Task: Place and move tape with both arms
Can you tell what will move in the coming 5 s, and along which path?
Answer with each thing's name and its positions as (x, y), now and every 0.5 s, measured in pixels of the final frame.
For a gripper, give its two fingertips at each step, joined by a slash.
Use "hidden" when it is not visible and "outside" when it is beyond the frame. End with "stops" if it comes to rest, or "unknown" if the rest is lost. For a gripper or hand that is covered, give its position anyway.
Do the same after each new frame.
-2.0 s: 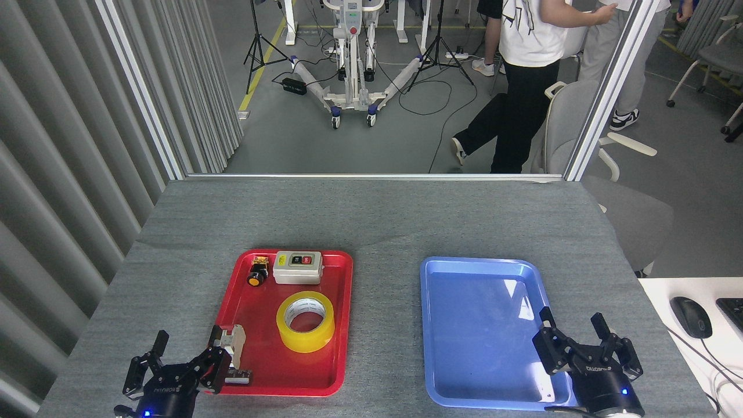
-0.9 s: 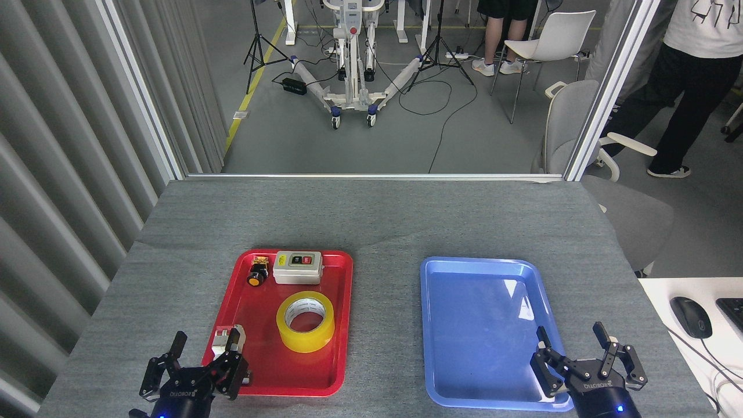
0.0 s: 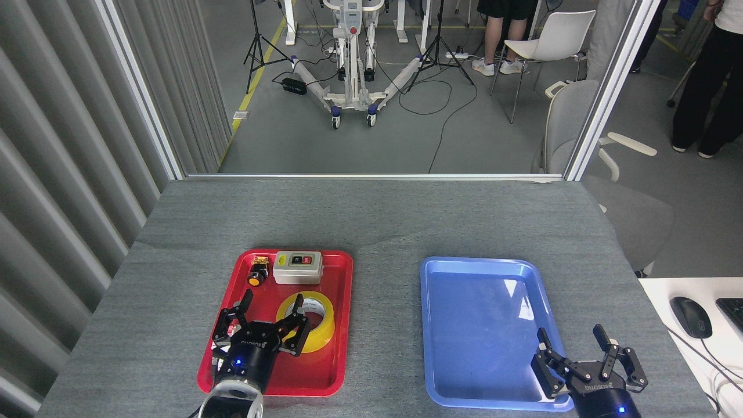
yellow tape roll: (305, 322) (305, 322) (305, 322) (305, 322) (305, 322) (305, 322) (305, 322) (304, 318) (295, 284) (300, 294) (343, 350)
robot's left gripper: (255, 287)/(301, 292) (267, 273)/(312, 278) (282, 274)/(325, 278) (271, 304)/(314, 308) (265, 304)/(307, 310) (275, 302)/(306, 307) (280, 302)/(298, 306) (284, 304)/(291, 306) (278, 287)/(278, 287) (270, 287)/(270, 287) (333, 347)/(333, 347)

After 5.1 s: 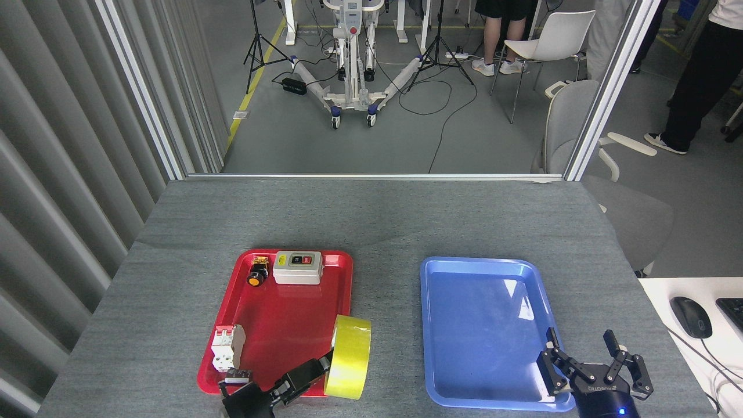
yellow tape roll: (348, 356) (356, 351) (355, 337) (352, 335) (345, 333) (342, 331) (344, 330) (342, 329) (342, 328) (344, 327) (351, 324)
robot's left gripper: (340, 352)/(340, 352) (349, 350)/(349, 350) (353, 337)/(353, 337) (351, 337)/(351, 337) (343, 335)/(343, 335) (342, 333)/(342, 333) (343, 332)/(343, 332) (342, 330)/(342, 330) (341, 330)/(341, 330) (341, 330)/(340, 326) (331, 340)/(329, 322)
robot's right gripper: (603, 332)/(550, 331) (603, 333)/(550, 332) (583, 328)/(535, 332) (519, 329)/(504, 352) (441, 336)/(432, 371) (381, 331)/(370, 370) (352, 328)/(338, 364) (342, 330)/(332, 355) (338, 334)/(332, 350) stops

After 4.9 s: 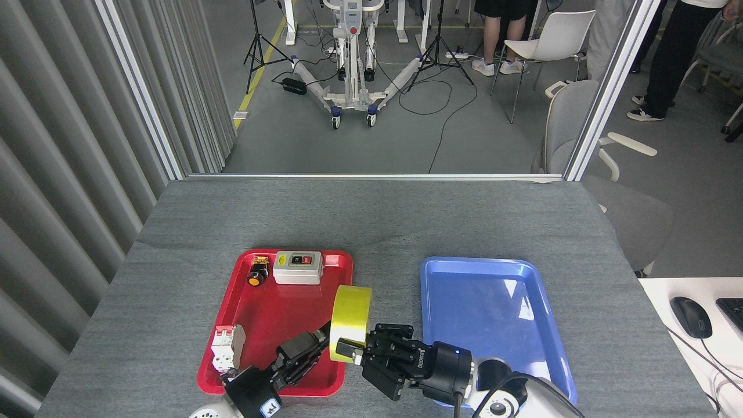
yellow tape roll: (351, 324) (355, 325) (413, 294) (484, 302) (509, 309) (508, 313) (496, 317) stops
robot's left gripper: (331, 340)/(329, 322) (330, 338)/(328, 322) (313, 333)/(325, 331) (243, 284)/(274, 288) (187, 259)/(245, 267) (234, 300)/(285, 314) (232, 301)/(283, 314) (221, 291)/(273, 303) (215, 286)/(267, 298) (209, 286)/(261, 298) (194, 287)/(247, 298)
robot's right gripper: (342, 338)/(338, 347) (342, 338)/(339, 347) (401, 301)/(399, 304) (479, 299)/(476, 300) (487, 315)/(484, 316) (487, 313)/(484, 313) (475, 316)/(470, 316) (472, 317)/(463, 316) (481, 317)/(462, 316) (487, 317)/(463, 316) (498, 285)/(463, 286)

